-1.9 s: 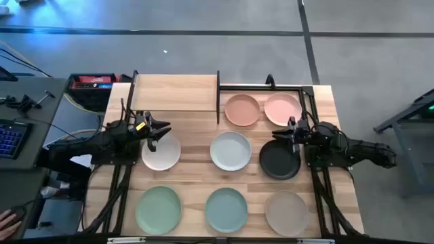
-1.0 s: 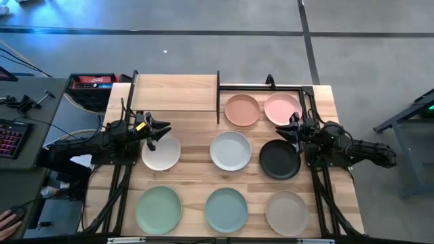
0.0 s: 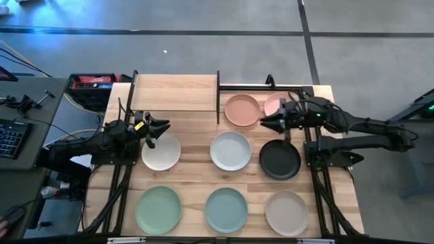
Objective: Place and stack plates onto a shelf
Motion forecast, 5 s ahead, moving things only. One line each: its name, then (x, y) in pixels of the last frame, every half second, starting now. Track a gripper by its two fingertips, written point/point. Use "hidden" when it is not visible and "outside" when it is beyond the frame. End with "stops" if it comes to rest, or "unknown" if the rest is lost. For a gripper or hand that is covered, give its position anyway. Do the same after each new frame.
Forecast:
light blue plate: (231, 150) (231, 150) (231, 150) (231, 150) (231, 150) (231, 150) (230, 151) (228, 152) (223, 156) (216, 159) (210, 154)
robot's right gripper: (259, 123)/(258, 121) (241, 142)/(241, 139) (230, 161)/(230, 158) (230, 172)/(229, 168) (230, 172)/(230, 168) (232, 173)/(232, 168) (231, 170)/(231, 170) (227, 171)/(227, 171) (221, 175)/(221, 175) (216, 175)/(216, 175) (212, 173)/(212, 173)

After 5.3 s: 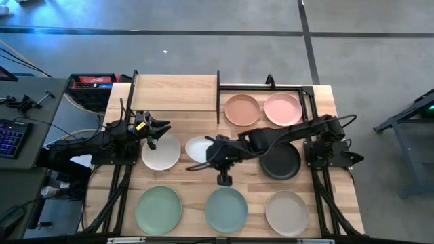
light blue plate: (206, 150) (197, 133) (192, 107) (188, 87) (189, 83) (192, 89) (195, 91) stops
robot's right gripper: (209, 166)/(209, 166) (204, 149)/(204, 149) (202, 125)/(202, 125) (200, 102)/(200, 102) (198, 101)/(198, 101) (201, 104)/(201, 104) (204, 107)/(204, 107) (204, 109)/(204, 109) (205, 108)/(205, 108) (205, 109)/(205, 109) (208, 109)/(206, 106)

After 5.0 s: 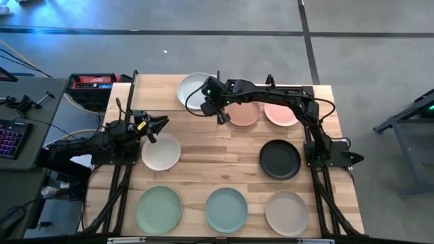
robot's left gripper: (168, 117)/(169, 120) (168, 117)/(169, 120) (168, 117)/(169, 120) (169, 118)/(169, 121) (168, 121)/(168, 124) (163, 121)/(162, 126) (162, 132)/(162, 137) (165, 154)/(164, 159) (164, 176)/(162, 181) (164, 184)/(162, 190) (164, 185)/(163, 190)
robot's right gripper: (208, 109)/(206, 106) (207, 110)/(204, 106) (205, 111)/(203, 106) (197, 109)/(196, 103) (196, 120)/(195, 114) (194, 140)/(194, 133) (196, 146)/(197, 139) (205, 147)/(205, 141) (211, 148)/(211, 142) stops

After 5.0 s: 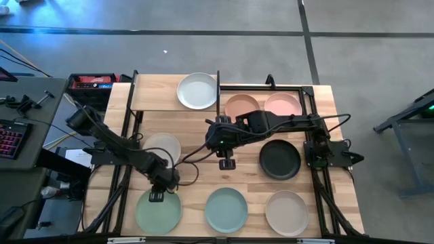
green plate: (159, 210) (159, 210) (161, 210) (171, 197) (187, 177) (199, 163) (204, 159) (206, 157) (207, 157) (212, 156) (208, 142)
robot's left gripper: (164, 185)/(163, 190) (163, 185)/(163, 189) (162, 187)/(162, 187) (164, 176)/(164, 176) (177, 156)/(177, 156) (185, 144)/(185, 144) (190, 138)/(190, 138) (191, 136)/(191, 136) (192, 136)/(192, 136) (190, 133)/(192, 137) (183, 121)/(185, 124)
robot's right gripper: (213, 151)/(213, 144) (214, 152)/(214, 146) (214, 152)/(214, 146) (215, 153)/(216, 148) (213, 149)/(216, 144) (214, 145)/(217, 140) (217, 142)/(220, 137) (220, 139)/(221, 139) (221, 139)/(221, 139) (225, 138)/(225, 138) (226, 128)/(226, 128)

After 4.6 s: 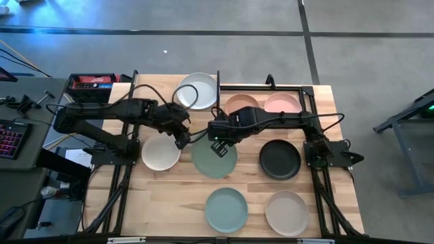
green plate: (214, 155) (206, 137) (201, 109) (200, 82) (198, 75) (198, 80) (197, 86) (198, 87) (198, 89) stops
robot's left gripper: (189, 130)/(191, 133) (181, 119)/(183, 122) (180, 114)/(182, 118) (179, 106)/(182, 109) stops
robot's right gripper: (227, 137)/(227, 137) (223, 123)/(223, 123) (215, 94)/(215, 94) (215, 57)/(215, 57) (213, 66)/(213, 66) (212, 70)/(212, 70) (211, 72)/(211, 72) (211, 74)/(211, 74) (210, 73)/(212, 72) (203, 81)/(205, 80) (209, 89)/(210, 87)

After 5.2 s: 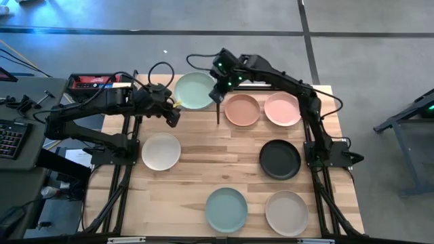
black plate: (280, 159) (280, 159) (280, 159) (280, 159) (280, 159) (280, 159) (281, 159) (279, 158) (265, 154) (253, 148) (241, 140)
robot's left gripper: (177, 106)/(180, 109) (178, 119)/(180, 122) (183, 131)/(185, 135) (183, 131)/(185, 135) (184, 131)/(186, 135) (184, 130)/(186, 134) (184, 128)/(186, 132) (184, 126)/(186, 130) stops
robot's right gripper: (214, 94)/(215, 92) (225, 123)/(227, 120) (234, 153)/(236, 151) (253, 170)/(256, 168) (264, 170)/(266, 168) (262, 172)/(264, 170) (264, 171)/(266, 170) (263, 169)/(263, 169) (252, 163)/(252, 163) (242, 160)/(242, 160) (241, 157)/(241, 157)

